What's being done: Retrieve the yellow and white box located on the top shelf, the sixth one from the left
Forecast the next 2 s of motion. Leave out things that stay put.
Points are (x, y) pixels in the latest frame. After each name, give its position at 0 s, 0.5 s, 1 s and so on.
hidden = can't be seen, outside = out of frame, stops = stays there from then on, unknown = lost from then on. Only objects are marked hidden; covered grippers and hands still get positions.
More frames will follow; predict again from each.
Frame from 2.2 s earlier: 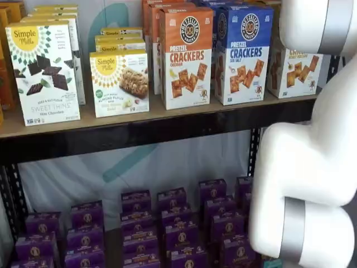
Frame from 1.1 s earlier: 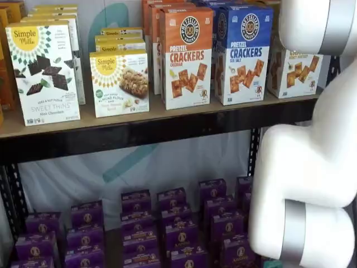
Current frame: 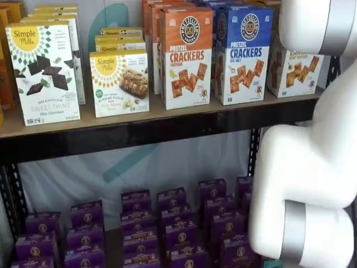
yellow and white pretzel crackers box: (297, 51) (298, 51) (305, 50) (313, 55) (312, 71)

